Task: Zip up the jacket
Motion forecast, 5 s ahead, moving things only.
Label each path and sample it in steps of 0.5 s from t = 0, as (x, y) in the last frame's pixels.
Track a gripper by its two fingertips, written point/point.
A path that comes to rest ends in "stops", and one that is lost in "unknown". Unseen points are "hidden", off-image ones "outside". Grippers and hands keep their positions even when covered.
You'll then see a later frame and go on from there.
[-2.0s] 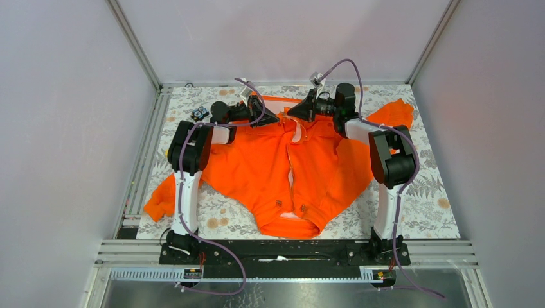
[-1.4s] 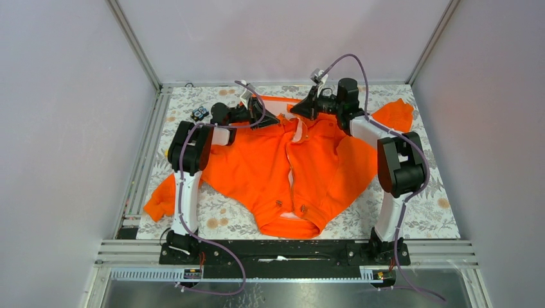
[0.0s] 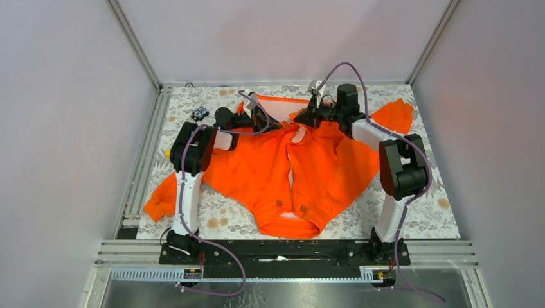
robot's left gripper: (283, 126)/(283, 126) (283, 127)/(283, 127) (283, 127)/(283, 127) (283, 127)/(283, 127) (283, 127)/(283, 127) (283, 127)/(283, 127) (285, 124)/(285, 124) (284, 127)/(284, 127) (269, 111)/(273, 125) (273, 103)/(277, 105) (277, 109)/(282, 111)
robot's right gripper: (294, 119)/(294, 119) (291, 120)/(291, 120) (291, 119)/(291, 119) (291, 120)/(291, 120) (290, 120)/(290, 120) (288, 118)/(288, 118) (286, 116)/(286, 116) stops

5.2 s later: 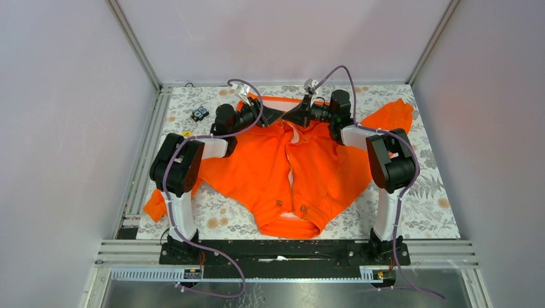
robot's right gripper: (282, 116)/(282, 116) (283, 117)/(283, 117) (283, 116)/(283, 116) (284, 116)/(284, 116) (282, 118)/(290, 108) (285, 124)/(298, 121) (275, 135)/(286, 134) (275, 123)/(283, 122) (276, 119)/(280, 119) (287, 128)/(287, 128) (284, 128)/(284, 128)

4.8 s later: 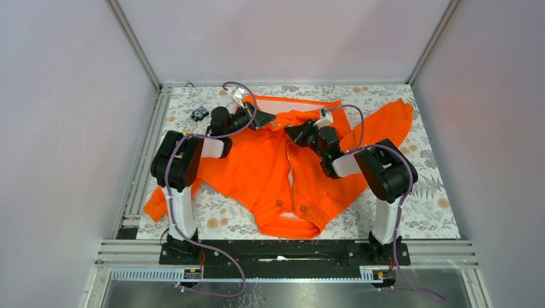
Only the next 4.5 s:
robot's left gripper: (275, 116)/(275, 116) (275, 83)/(275, 83) (265, 87)/(274, 86) (263, 107)/(277, 104) (271, 130)/(284, 126) (279, 110)/(279, 110) (276, 89)/(276, 89) (276, 91)/(284, 90) (249, 87)/(269, 87) (210, 89)/(235, 99)
robot's right gripper: (287, 128)/(287, 128) (281, 131)/(281, 131) (278, 138)/(278, 138) (280, 137)/(280, 137) (281, 140)/(281, 140) (284, 145)/(284, 145) (282, 186)/(282, 186) (298, 207)/(301, 208) (307, 155)/(330, 150) (374, 105)/(409, 106)

